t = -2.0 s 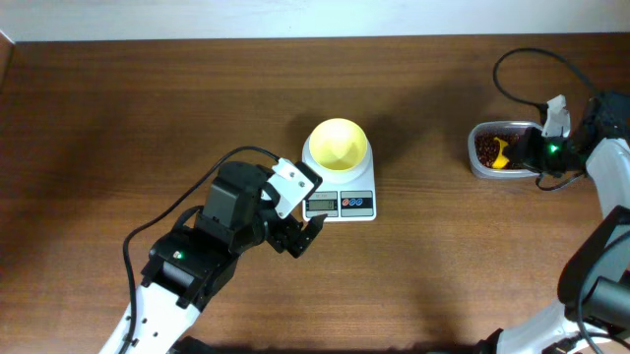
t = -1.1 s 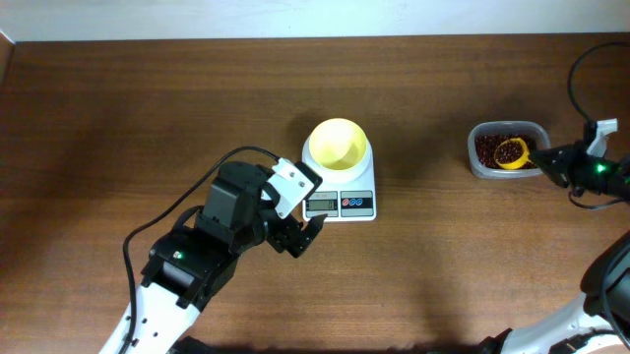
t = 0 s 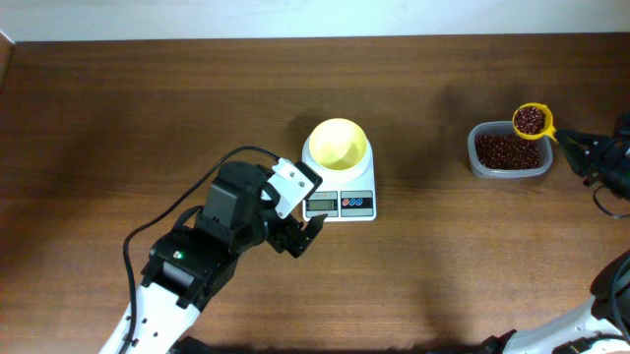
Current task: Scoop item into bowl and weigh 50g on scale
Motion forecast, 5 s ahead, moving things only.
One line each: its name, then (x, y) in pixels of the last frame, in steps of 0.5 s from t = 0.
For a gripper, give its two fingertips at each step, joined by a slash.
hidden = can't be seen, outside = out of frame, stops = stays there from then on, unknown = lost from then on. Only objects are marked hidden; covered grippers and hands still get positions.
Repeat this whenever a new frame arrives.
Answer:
yellow measuring scoop: (535, 123) (539, 121) (543, 121) (516, 118) (460, 116) (420, 121) (387, 131) (380, 127) (357, 127) stops
robot's right gripper: (556, 133)/(556, 133) (560, 132)/(560, 132) (570, 133)/(570, 133) (531, 123)/(531, 124) (477, 120)/(477, 120) (443, 123)/(443, 123) (410, 130)/(410, 130) (403, 125)/(403, 125) (379, 123)/(379, 123) stops

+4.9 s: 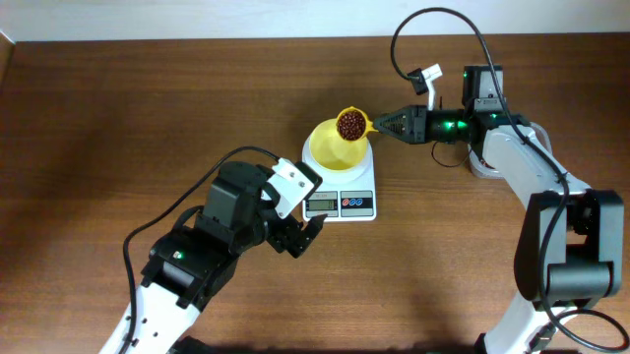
yellow measuring scoop: (355, 125) (344, 129) (344, 129) (349, 124) (349, 124) (348, 132) (358, 102) (408, 87) (476, 93) (482, 108) (533, 158)
robot's right gripper: (374, 123)/(374, 123) (361, 129)/(361, 128) (361, 128)/(361, 128) (365, 125)/(365, 125) (365, 127)/(366, 126) (366, 137)/(366, 137) (361, 126)/(361, 126) (453, 77)/(453, 77) (489, 99)/(489, 99) (496, 110)/(496, 110) (538, 148)/(539, 148)

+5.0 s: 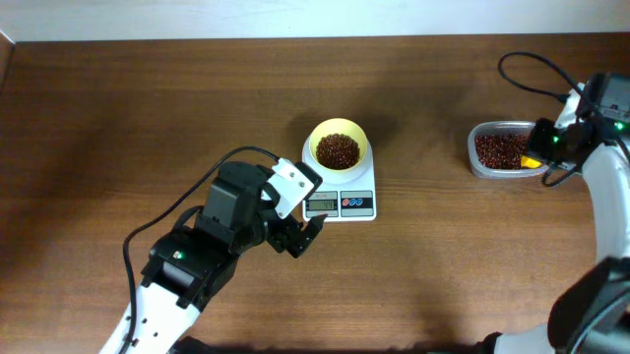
yellow measuring scoop: (533, 158) (526, 152) (520, 146) (515, 145) (511, 147) (506, 149) (517, 148) (518, 146) (517, 144) (516, 142) (520, 131)
robot's right gripper: (538, 148)/(539, 148) (504, 149)/(504, 149) (524, 136)/(524, 136) (540, 141)/(540, 141) (518, 146)/(518, 146) (508, 147)/(508, 147) (529, 149)/(529, 149) (530, 140)/(530, 140) (522, 142)/(522, 142) (523, 141)/(523, 141) (539, 134)/(539, 134)

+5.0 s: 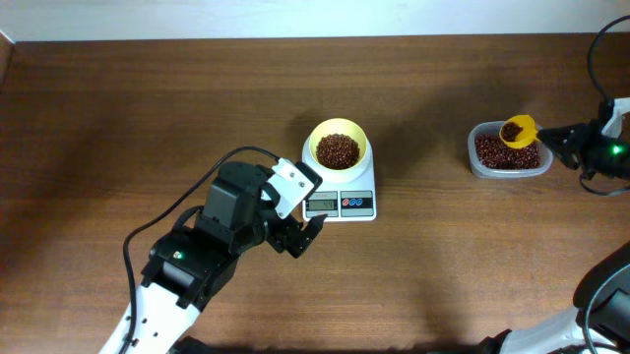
yellow measuring scoop: (521, 132) (500, 122) (412, 104) (367, 109) (354, 118) (345, 127) (346, 127) (347, 126) (348, 126) (349, 126) (340, 132)
robot's right gripper: (539, 135)/(539, 135) (521, 124)/(521, 124) (429, 104)/(429, 104) (379, 109)/(379, 109) (369, 124)/(369, 124) (359, 129)/(359, 129) (361, 128)/(361, 128) (363, 128)/(363, 127) (364, 127)/(364, 127) (364, 127)/(364, 127) (354, 131)/(354, 131)

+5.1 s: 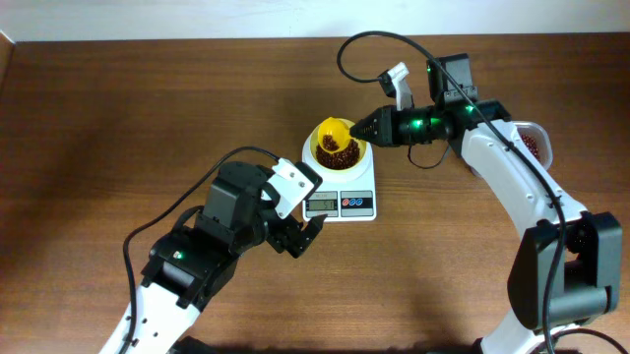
yellow measuring scoop: (337, 135) (346, 129) (350, 130) (350, 133) (344, 134) (342, 132) (343, 131) (342, 133) (339, 136) (336, 140) (337, 142)
yellow bowl: (338, 145) (338, 145) (339, 144) (341, 141) (342, 139) (342, 139) (342, 139) (340, 139) (334, 142) (328, 145) (324, 147)
robot's right gripper: (352, 132)/(352, 132) (354, 128)/(354, 128) (364, 128)/(364, 128) (362, 129)/(362, 129) (345, 136)/(345, 136) (348, 129)/(348, 129) (351, 132)/(351, 132) (352, 135)/(352, 135) (332, 151)/(332, 151) (332, 151)/(332, 151) (346, 143)/(346, 143)

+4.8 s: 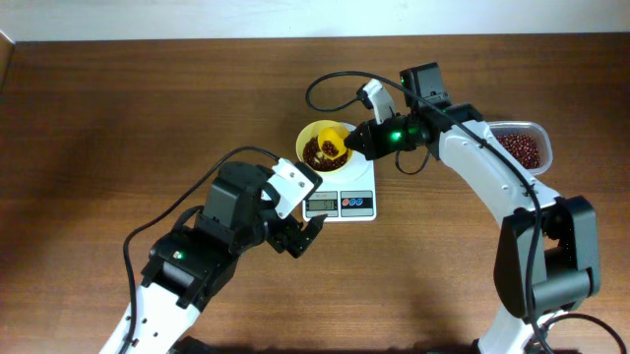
yellow measuring scoop: (335, 143) (340, 140) (342, 137) (379, 131) (425, 123) (485, 131) (510, 153) (525, 151) hidden (504, 66) (391, 99)
robot's right gripper: (346, 142)/(346, 142) (348, 142)/(348, 142) (360, 135)/(360, 135) (352, 137)/(352, 137) (411, 113)/(411, 113) (504, 137)/(504, 137) (539, 147)/(539, 147) (532, 147)/(532, 147) (532, 138)/(532, 138) (508, 64)/(508, 64) (399, 94)/(399, 94)

